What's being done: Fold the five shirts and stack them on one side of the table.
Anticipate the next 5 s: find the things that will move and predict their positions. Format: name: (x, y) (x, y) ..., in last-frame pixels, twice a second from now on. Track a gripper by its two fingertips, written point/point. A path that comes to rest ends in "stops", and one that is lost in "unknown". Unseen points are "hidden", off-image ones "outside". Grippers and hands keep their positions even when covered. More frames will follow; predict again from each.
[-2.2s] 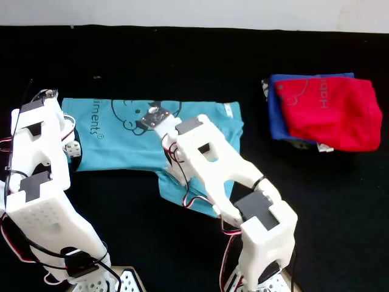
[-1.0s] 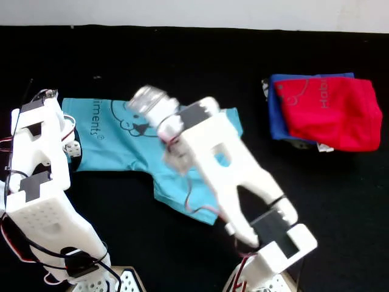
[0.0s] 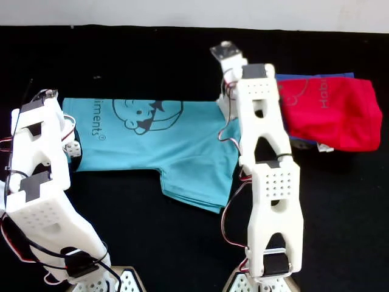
turquoise printed shirt: (160, 144) (160, 144) (160, 144) (160, 144) (160, 144) (160, 144) (160, 145) (156, 140) (153, 137) (151, 136) (150, 136)
right gripper: (236, 115)/(231, 116) (212, 150)/(207, 152) (188, 185)/(183, 188) (185, 194)/(179, 199) (186, 198)/(179, 203) (189, 198)/(179, 205) (188, 199)/(182, 203) (195, 166)/(191, 168) (200, 147)/(194, 149) (203, 133)/(196, 136) (200, 130)/(193, 132)

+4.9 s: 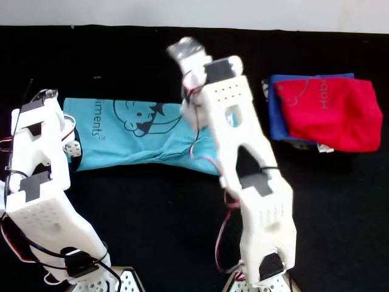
turquoise printed shirt: (150, 136) (150, 136) (150, 136) (150, 136) (150, 136) (150, 136) (138, 137) (108, 140) (117, 137) (136, 134) (145, 135)
left gripper: (63, 165)/(69, 167) (63, 165)/(69, 167) (63, 165)/(69, 167) (58, 153)/(65, 154) (49, 139)/(69, 137) (58, 133)/(73, 131) (53, 132)/(60, 132) (21, 136)/(26, 136) (66, 130)/(71, 131) (129, 122)/(134, 124) (148, 123)/(153, 125)
right gripper: (205, 122)/(198, 125) (181, 160)/(174, 164) (177, 150)/(171, 153) (201, 133)/(195, 137) (234, 136)/(227, 139) (279, 171)/(272, 172) (306, 200)/(299, 200) (305, 221)/(298, 220) (302, 226)/(296, 225) (299, 228)/(293, 226) (298, 228)/(292, 227)

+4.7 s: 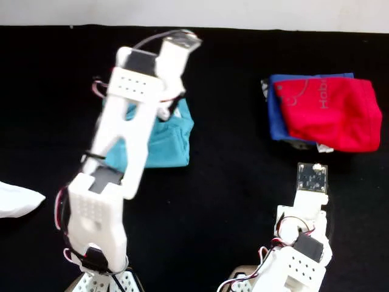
turquoise printed shirt: (144, 132) (145, 136) (146, 141) (146, 142) (146, 142) (146, 142) (145, 139) stops
left gripper: (155, 119)/(160, 121) (144, 125)/(149, 127) (133, 131)/(138, 133) (147, 137)/(153, 139) (172, 138)/(178, 140) (175, 123)/(181, 126) (160, 103)/(167, 105) (162, 116)/(168, 117) (134, 108)/(140, 108) (153, 111)/(160, 113) (173, 106)/(179, 107)

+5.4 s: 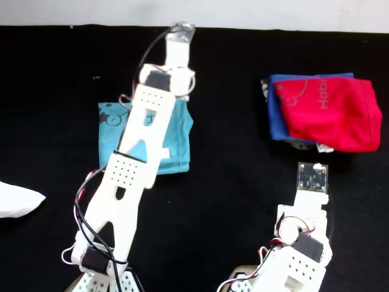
left gripper: (171, 100)/(177, 102) (148, 103)/(154, 105) (140, 147)/(146, 148) (155, 144)/(161, 147) (168, 167)/(174, 170) (134, 141)/(141, 142) (106, 123)/(112, 124) (87, 117)/(93, 118) (65, 129)/(72, 129) (62, 154)/(68, 154) (58, 179)/(65, 178)
right gripper: (298, 228)/(292, 227) (298, 228)/(292, 227) (298, 228)/(292, 227) (298, 228)/(292, 227) (298, 228)/(292, 227) (298, 228)/(292, 227) (298, 228)/(292, 227) (296, 223)/(290, 222) (281, 197)/(275, 198) (236, 177)/(230, 178) (191, 157)/(185, 159)

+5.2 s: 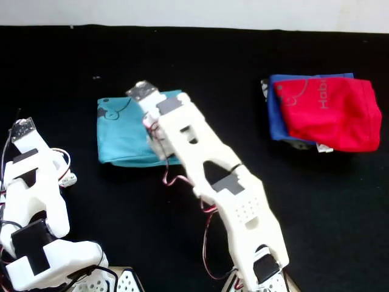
turquoise printed shirt: (143, 130) (143, 130) (143, 130) (143, 130) (153, 128) (224, 112) (295, 96) (290, 96) (300, 100) (316, 106) (319, 107)
right gripper: (173, 148)/(167, 151) (177, 130)/(162, 135) (181, 116)/(160, 122) (178, 123)/(162, 127) (180, 126)/(175, 127) (243, 109)/(238, 110) (306, 93)/(300, 94) (299, 93)/(294, 94) (317, 98)/(312, 99) (346, 104)/(339, 104) (350, 98)/(340, 98)

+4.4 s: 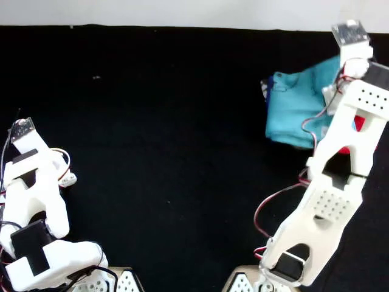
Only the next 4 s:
turquoise printed shirt: (315, 105) (318, 107) (322, 109) (325, 111) stops
white shirt: (12, 200) (12, 200) (12, 200) (12, 200) (12, 200) (12, 200) (15, 197) (26, 182) (50, 172)
left gripper: (57, 189)/(63, 188) (57, 189)/(63, 188) (57, 189)/(63, 188) (57, 189)/(63, 188) (52, 190)/(59, 189) outside (5, 205)/(19, 199) (24, 179)/(33, 176) (62, 156)/(70, 156)
right gripper: (345, 105)/(339, 106) (349, 99)/(340, 99) (354, 94)/(341, 92) (359, 88)/(342, 85) (303, 135)/(287, 134) (286, 164)/(272, 165) (288, 173)/(274, 174) (285, 193)/(272, 194) (283, 205)/(270, 207)

